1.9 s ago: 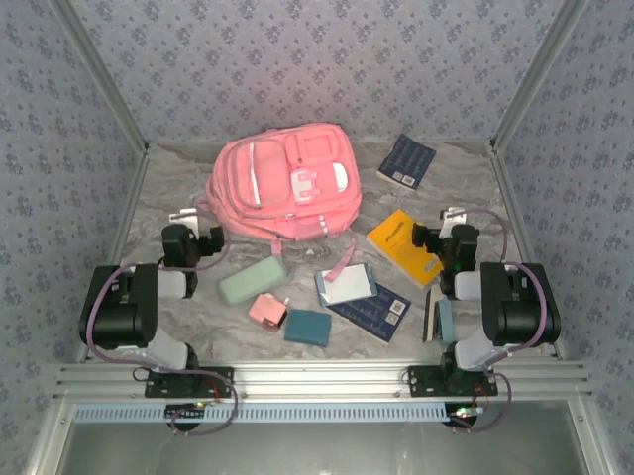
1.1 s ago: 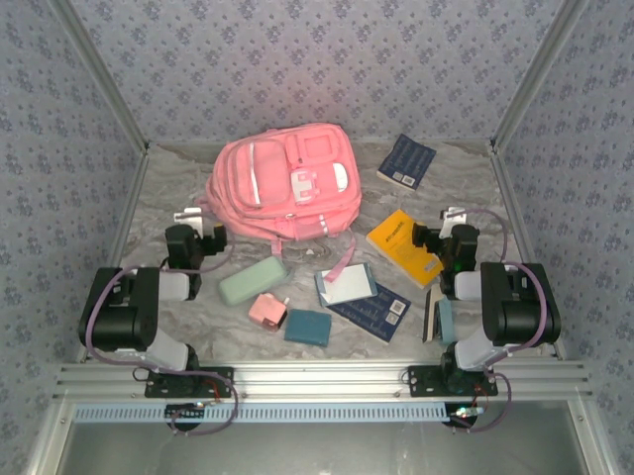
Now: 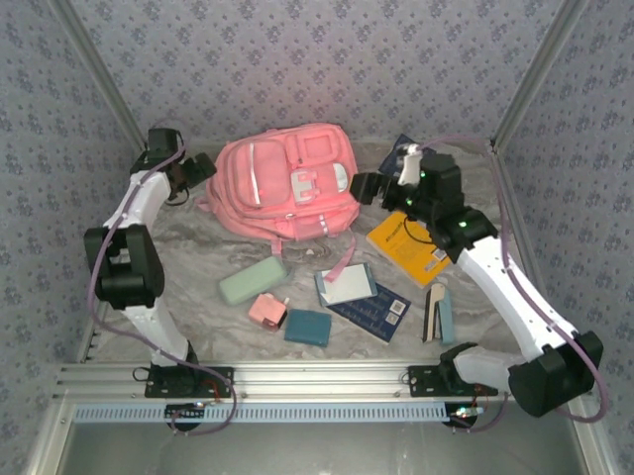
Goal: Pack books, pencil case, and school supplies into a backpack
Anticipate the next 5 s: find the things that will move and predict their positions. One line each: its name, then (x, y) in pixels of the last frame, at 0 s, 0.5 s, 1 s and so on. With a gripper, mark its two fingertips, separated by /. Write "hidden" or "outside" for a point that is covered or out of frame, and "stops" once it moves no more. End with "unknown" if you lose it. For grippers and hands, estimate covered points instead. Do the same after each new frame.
mint green pencil case: (253, 280) (253, 280) (255, 278) (258, 276) (261, 274) (264, 272) (267, 270) stops
robot's left gripper: (165, 187)/(192, 168) (198, 196)/(214, 183) (208, 190)/(208, 190) (209, 204)/(209, 204) (230, 210)/(230, 210) (231, 201)/(231, 201) (231, 201)/(231, 201) (232, 199)/(232, 199) (233, 200)/(233, 200) (231, 205)/(231, 205) (231, 206)/(231, 206)
robot's right gripper: (354, 179)/(383, 182) (341, 225)/(365, 232) (335, 237)/(356, 245) (331, 219)/(342, 225) (334, 189)/(351, 197) (330, 232)/(344, 227) (325, 235)/(336, 228) (324, 228)/(332, 224) (326, 227)/(327, 227) (328, 234)/(328, 234) (317, 236)/(318, 235)

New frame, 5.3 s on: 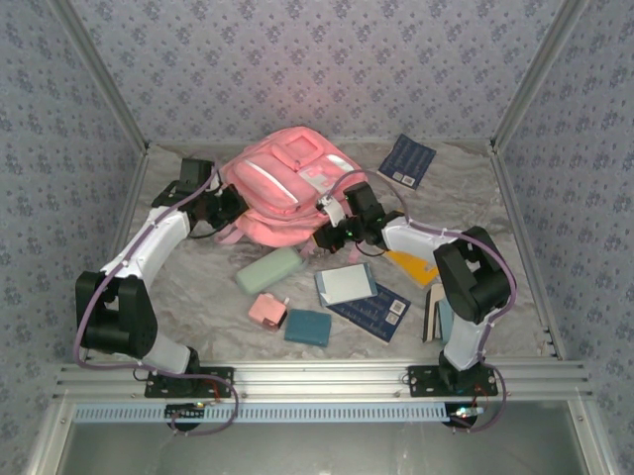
pink backpack: (294, 186) (296, 187) (301, 189) (306, 192) (308, 193) (308, 193) (307, 193) stops
mint green pencil case: (269, 270) (269, 270) (274, 273) (280, 276) (284, 277) stops
robot's left gripper: (232, 206)/(232, 206) (235, 204)/(235, 204) (233, 207)/(239, 202) (216, 212)/(232, 201) (220, 218)/(230, 206) (230, 212)/(233, 208) (229, 203)/(229, 203) (226, 195)/(226, 195) stops
robot's right gripper: (312, 237)/(313, 236) (301, 239)/(302, 238) (299, 240)/(300, 239) (321, 248)/(322, 247) (327, 245)/(327, 244) (327, 245)/(327, 244) (325, 247)/(325, 246) (315, 245)/(315, 245) (307, 249)/(308, 248) (307, 254)/(311, 252) (309, 245)/(314, 243)

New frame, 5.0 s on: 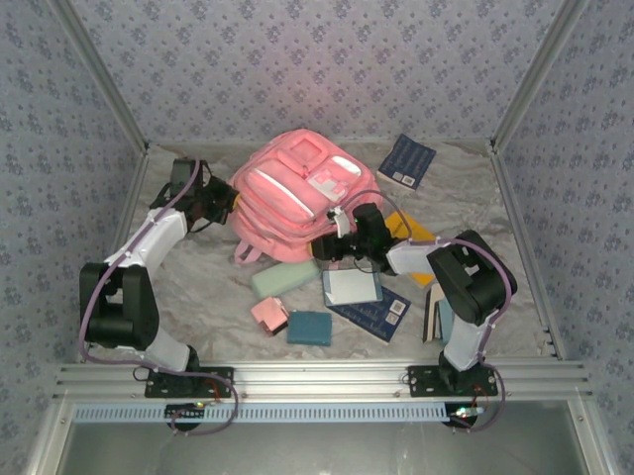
robot's left gripper: (223, 194)/(223, 194) (223, 194)/(223, 194) (222, 194)/(222, 194) (222, 193)/(222, 193) (223, 193)/(223, 193) (227, 197)/(227, 197) (222, 211)/(232, 199) (219, 236)/(233, 224) (227, 244)/(243, 235) (239, 259)/(255, 252) (251, 249)/(261, 241)
robot's right gripper: (309, 245)/(314, 243) (311, 247)/(315, 245) (312, 252)/(313, 252) (302, 248)/(302, 248) (295, 246)/(295, 246) (284, 243)/(284, 242) (281, 243)/(281, 243) (264, 247)/(271, 246) (278, 241)/(286, 240) (296, 234)/(304, 234) (298, 235)/(306, 235)

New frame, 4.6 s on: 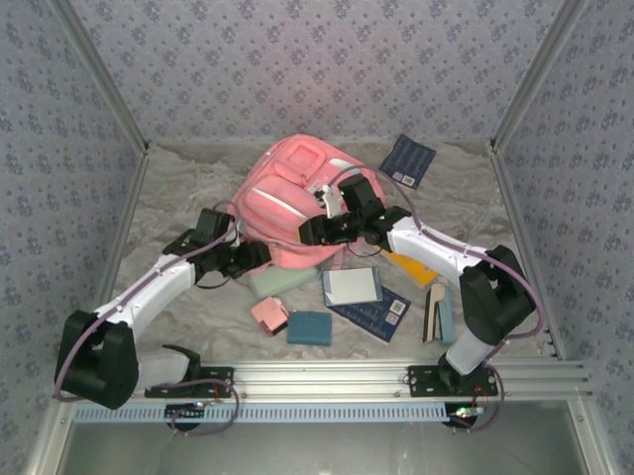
robot's left gripper: (242, 260)/(257, 252) (252, 248)/(262, 240) (258, 248)/(263, 243) (259, 243)/(259, 243) (256, 239)/(256, 239) (259, 240)/(259, 240) (259, 239)/(259, 239) (259, 239)/(259, 239) (259, 238)/(259, 238) (258, 236)/(258, 236) (246, 234)/(246, 234)
robot's right gripper: (297, 235)/(306, 235) (299, 234)/(307, 234) (302, 232)/(309, 232) (305, 239)/(314, 238) (307, 207)/(319, 203) (302, 205)/(314, 200) (301, 249)/(307, 230) (296, 254)/(299, 240) (300, 243)/(300, 243) (310, 240)/(310, 240) (318, 237)/(318, 237)

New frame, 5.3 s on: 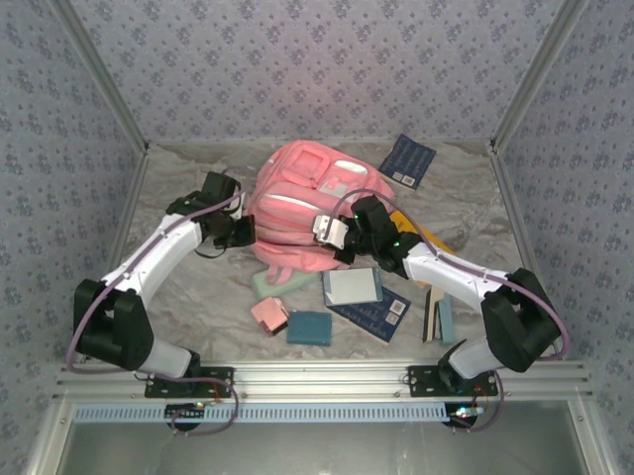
pink backpack: (316, 205) (314, 205) (298, 204) (278, 204) (258, 203) (256, 204) stops
robot's left gripper: (236, 233)/(236, 233) (235, 230)/(235, 230) (240, 211)/(240, 211) (243, 204)/(243, 204) (252, 231)/(252, 231) (265, 242)/(265, 242) (260, 246)/(260, 246) (257, 248)/(257, 248) (254, 250)/(254, 250) (252, 249)/(252, 249) (245, 249)/(245, 249)
robot's right gripper: (321, 236)/(321, 236) (326, 236)/(338, 217) (373, 233)/(376, 233) (354, 243)/(360, 244) (356, 206)/(370, 210) (320, 207)/(334, 216) (285, 231)/(295, 240) (277, 235)/(285, 244) (273, 238)/(285, 250) (273, 238)/(279, 245) (278, 233)/(278, 233)

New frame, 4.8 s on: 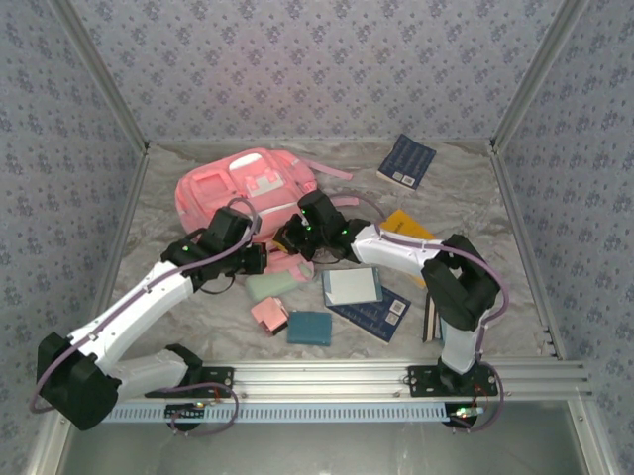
pink backpack: (253, 207) (254, 204) (255, 202) (257, 200) (258, 200) (260, 200) (260, 196) (257, 188) stops
robot's left gripper: (249, 249)/(249, 249) (241, 247)/(241, 247) (227, 245)/(227, 245) (215, 242)/(215, 242) (204, 241)/(204, 241) (193, 234)/(193, 234) (182, 240)/(194, 228) (185, 251)/(200, 237) (212, 260)/(232, 254) (273, 254)/(290, 254) (316, 277)/(324, 277)
robot's right gripper: (275, 238)/(276, 239) (281, 226)/(281, 226) (288, 217)/(288, 217) (295, 210)/(295, 211) (297, 209)/(297, 210) (299, 208)/(299, 208) (302, 199)/(302, 199) (294, 194)/(296, 195) (313, 197)/(333, 198) (364, 244)/(384, 250) (368, 262)/(386, 272)

